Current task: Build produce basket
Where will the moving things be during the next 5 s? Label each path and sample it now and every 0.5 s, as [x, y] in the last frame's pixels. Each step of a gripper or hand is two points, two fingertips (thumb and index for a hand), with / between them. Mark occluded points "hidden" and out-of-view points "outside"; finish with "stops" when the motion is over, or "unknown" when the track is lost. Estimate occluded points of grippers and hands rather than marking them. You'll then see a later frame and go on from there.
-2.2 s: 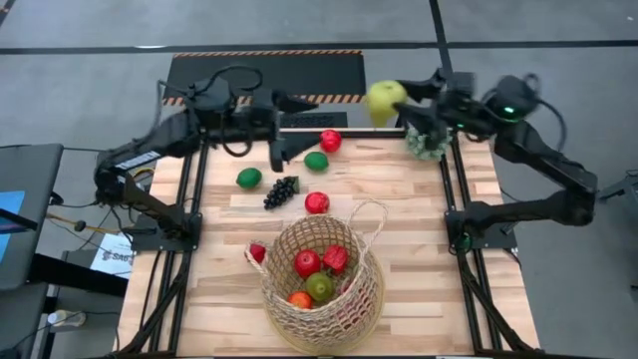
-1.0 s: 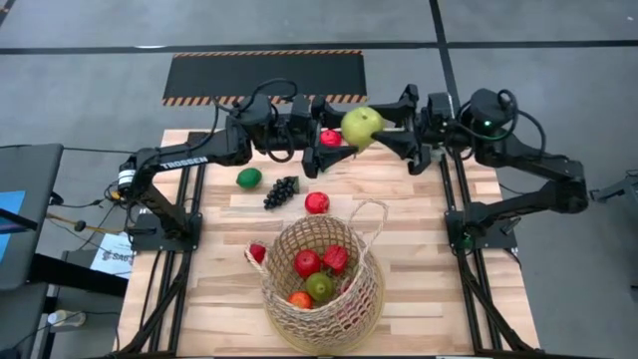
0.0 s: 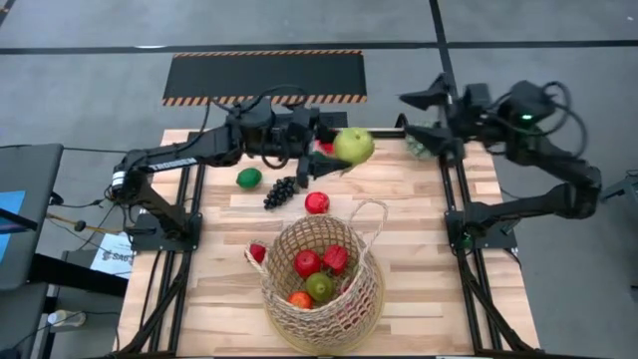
light green pear: [353, 147] [327, 217] [307, 265] [294, 280] stops
red pomegranate: [317, 203] [317, 203] [317, 203] [317, 203] [317, 203] [333, 202] [358, 200] [395, 197] [410, 176] [412, 163] [408, 169]
robot's left gripper: [353, 142]/[352, 162] [309, 223]/[309, 243] [306, 258]/[307, 281] [299, 264]/[300, 287] [284, 181]/[291, 208] [276, 173]/[285, 200] [275, 172]/[286, 198] [281, 174]/[293, 201] [283, 171]/[294, 199] stops
robot's right gripper: [405, 129]/[400, 99] [419, 135]/[415, 108] [388, 161]/[388, 138] [377, 149]/[385, 128] [333, 174]/[340, 157] [312, 197]/[317, 181] [321, 209]/[326, 193] [343, 196]/[347, 179] [390, 186]/[399, 170] [404, 172]/[417, 157] [403, 172]/[418, 157]

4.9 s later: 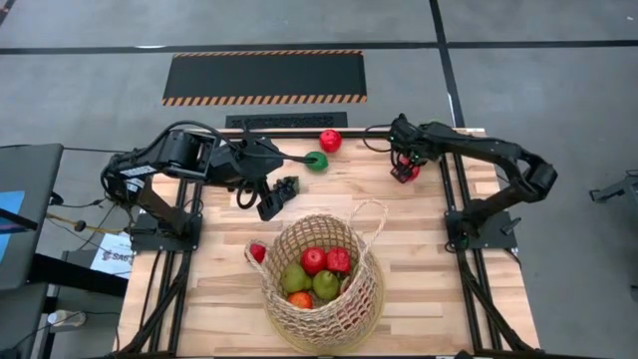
red pomegranate: [408, 170] [411, 169] [411, 170] [400, 174] [390, 178] [384, 180] [397, 175] [408, 181] [407, 179] [408, 177] [408, 171]
robot's right gripper: [405, 170]/[419, 156] [404, 172]/[417, 160] [409, 170]/[415, 164] [410, 167]/[412, 165] [410, 169]/[413, 166] [386, 182]/[396, 164] [384, 181]/[393, 164] [388, 186]/[398, 169] [399, 180]/[411, 163] [402, 187]/[415, 171] [398, 180]/[408, 169]

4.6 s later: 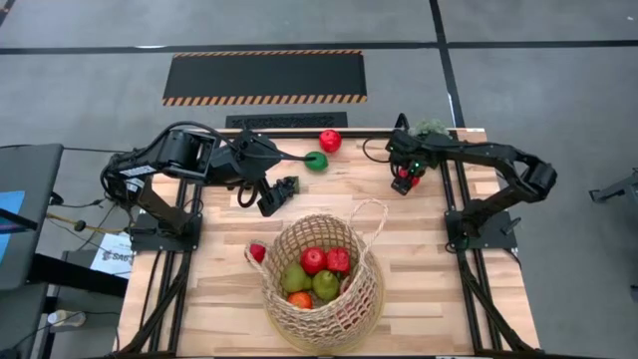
red pomegranate: [408, 177] [408, 170] [408, 164] [408, 158] [397, 173] [386, 188] [374, 201] [333, 219] [308, 256] [313, 294] [317, 308]
robot's left gripper: [278, 161]/[292, 188] [290, 156]/[304, 185] [330, 146]/[336, 179] [367, 153]/[367, 185] [375, 160]/[370, 194] [381, 175]/[372, 209] [377, 187]/[372, 210] [339, 192]/[339, 216] [308, 240]/[308, 263] [302, 249]/[304, 277] [289, 214]/[297, 241]
robot's right gripper: [402, 186]/[414, 171] [393, 175]/[403, 165] [411, 143]/[411, 131] [419, 165]/[410, 151] [401, 188]/[389, 174] [391, 199]/[376, 185] [393, 201]/[377, 188] [401, 210]/[388, 199] [391, 205]/[387, 193] [384, 197]/[386, 183] [357, 157]/[364, 144]

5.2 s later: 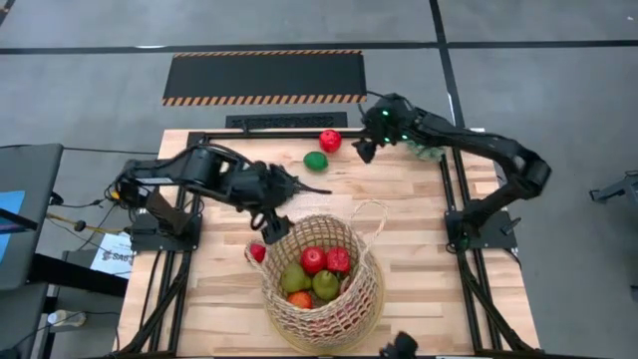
light green pear: [294, 278] [294, 278] [294, 278] [284, 277] [284, 277] [284, 277] [274, 275] stops
red pomegranate: [317, 309] [317, 309] [317, 309] [310, 314] [310, 317] [308, 317] [296, 315] stops
woven basket: [321, 280] [321, 280] [321, 280] [310, 280] [310, 281] [309, 280] [298, 281] stops
red apple: [313, 259] [313, 259] [313, 259] [304, 259] [304, 259] [303, 259] [295, 259] stops
red bell pepper: [338, 260] [338, 260] [338, 260] [329, 260] [329, 261] [328, 261] [320, 262] stops
dark green pear: [325, 285] [325, 285] [325, 285] [315, 284] [314, 285] [313, 285] [303, 285] stops
orange fruit: [299, 302] [299, 302] [299, 302] [287, 301] [287, 301] [286, 301] [274, 300] stops
red strawberry: [257, 252] [257, 252] [257, 252] [253, 252] [253, 252] [252, 252] [246, 248] [242, 248] stops
human hand: outside outside [380, 342]/[394, 313] [363, 347]/[377, 319] [393, 342]/[404, 310] [385, 330]/[398, 296] [377, 338]/[388, 300] [378, 332]/[388, 294] [382, 309]/[396, 278] [380, 302]/[396, 273] [383, 304]/[405, 276]
robot's left gripper: [282, 197]/[293, 224] [275, 159]/[288, 186] [285, 108]/[297, 129] [281, 103]/[292, 123] [276, 112]/[285, 134] [277, 112]/[286, 134] [277, 112]/[285, 134] [274, 117]/[281, 140] stops
robot's right gripper: [351, 145]/[359, 133] [346, 133]/[353, 120] [342, 102]/[349, 90] [330, 121]/[334, 108] [347, 108]/[348, 93] [341, 125]/[341, 111] [336, 130]/[334, 116] [337, 133]/[335, 119] [354, 108]/[356, 92] [351, 98]/[355, 81] [345, 95]/[355, 75]

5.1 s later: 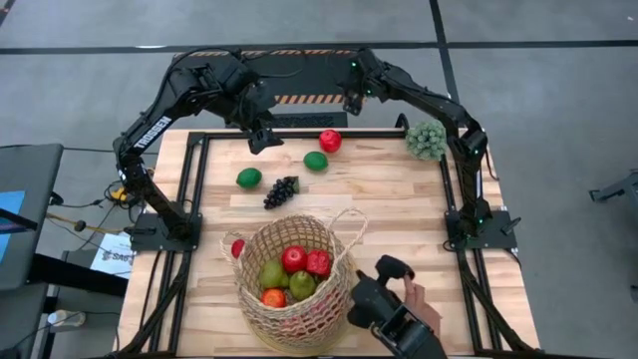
light green pear: [272, 274] [272, 274] [269, 274] [266, 273] [263, 273] [260, 273] stops
red pomegranate: [294, 314] [294, 314] [290, 314] [287, 314] [283, 314] [280, 313] stops
bright red round fruit: [330, 141] [330, 141] [330, 141] [330, 141] [330, 141] [330, 141] [328, 142] [326, 143] [331, 135] [348, 117] [356, 113]
woven basket: [297, 281] [297, 281] [293, 281] [290, 281] [287, 281] stops
red apple: [294, 259] [294, 259] [291, 259] [288, 258] [285, 258] [282, 258] stops
red bell pepper: [318, 262] [318, 262] [315, 262] [311, 262] [308, 262] stops
dark green pear: [302, 285] [302, 285] [298, 285] [295, 284] [291, 284] [288, 283] stops
orange fruit: [273, 299] [273, 299] [269, 299] [265, 298] [261, 298] [257, 297] stops
human hand: [384, 304]/[407, 276] [376, 338]/[388, 312] [373, 338]/[384, 307] [370, 338]/[381, 302] [367, 339]/[379, 303] [364, 340]/[378, 307] [361, 344]/[375, 311] [360, 349]/[374, 315] [365, 348]/[384, 320] outside outside
robot's left gripper: [274, 121]/[282, 143] [274, 121]/[282, 143] [273, 120]/[281, 142] [278, 128]/[285, 149] [281, 130]/[289, 151] [281, 129]/[288, 150] [280, 130]/[289, 151] [280, 130]/[289, 151] [289, 124]/[298, 144] [311, 99]/[319, 117] [340, 109]/[342, 128]
robot's right gripper: [349, 97]/[360, 76] [338, 114]/[342, 97] [330, 128]/[331, 110] [331, 133]/[330, 114] [329, 137]/[327, 119] [329, 142]/[327, 125] [332, 151]/[330, 135] [331, 150]/[330, 137] [334, 136]/[334, 124] [360, 112]/[357, 92] [371, 127]/[365, 102]

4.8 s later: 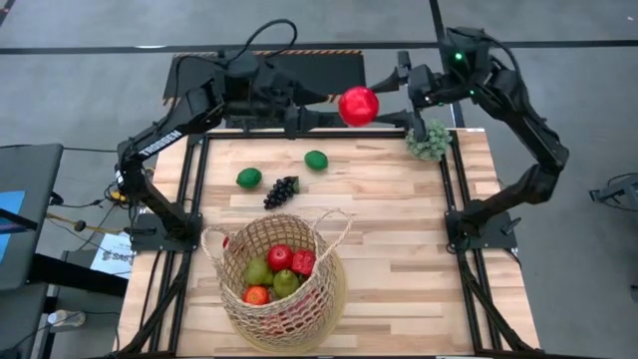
bright red round fruit: [358, 106] [354, 125] [351, 145] [348, 160] [301, 207] [274, 257] [268, 294] stops
robot's left gripper: [328, 101]/[334, 118] [342, 114]/[346, 136] [357, 131]/[358, 154] [355, 147]/[355, 166] [319, 185]/[323, 206] [274, 247]/[283, 270] [268, 270]/[277, 295] [284, 203]/[293, 229] [253, 146]/[268, 172] stops
robot's right gripper: [372, 119]/[367, 95] [369, 139]/[361, 113] [365, 154]/[357, 129] [375, 160]/[366, 132] [410, 157]/[403, 122] [419, 165]/[413, 135] [404, 175]/[397, 147] [370, 145]/[369, 120] [329, 149]/[330, 132] [312, 161]/[313, 145] [313, 159]/[316, 142]

